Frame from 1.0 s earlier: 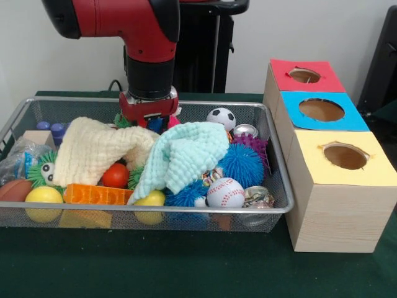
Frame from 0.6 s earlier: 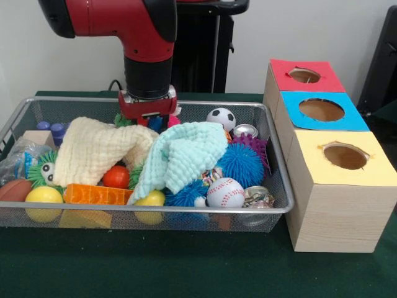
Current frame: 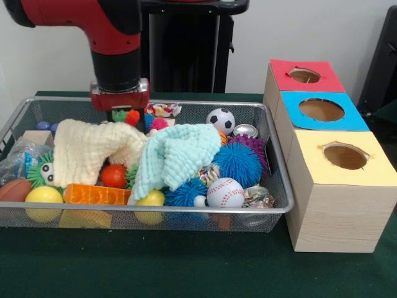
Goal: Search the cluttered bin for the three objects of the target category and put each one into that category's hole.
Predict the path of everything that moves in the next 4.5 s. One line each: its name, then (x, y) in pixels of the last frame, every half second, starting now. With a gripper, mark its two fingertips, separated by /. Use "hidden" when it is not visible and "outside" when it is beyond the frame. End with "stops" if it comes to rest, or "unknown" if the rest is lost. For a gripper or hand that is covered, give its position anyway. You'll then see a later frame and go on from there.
cream cloth: (93, 150) (91, 150) (91, 150) (91, 150) (91, 150) (97, 152) (109, 154) (118, 156) (130, 155) (134, 151)
mint green cloth: (174, 158) (174, 158) (174, 158) (174, 158) (174, 158) (177, 157) (186, 155) stops
small soccer ball: (220, 122) (220, 122) (220, 122) (220, 122) (220, 122) (221, 122) (228, 115) stops
red ball: (114, 176) (114, 176) (114, 176) (114, 176) (116, 176) (117, 178) (126, 180) (125, 183) (123, 183) (121, 183)
multicolored spiky toy: (140, 122) (136, 124) (136, 124) (136, 124) (136, 124) (140, 125) (150, 128) (150, 130) stops
small orange basketball: (216, 140) (216, 140) (216, 140) (216, 140) (216, 140) (217, 139) (228, 135) stops
blue spiky ball: (236, 165) (236, 165) (236, 165) (236, 165) (236, 165) (238, 165) (244, 168) stops
gripper: (134, 134)/(114, 136) (95, 116)/(74, 115) (79, 108)/(59, 107) (79, 126)/(60, 126) (75, 145)/(55, 146) (114, 155)/(94, 158) (137, 156)/(117, 159) (143, 148)/(122, 151) (155, 139)/(134, 142) (179, 129)/(157, 131)

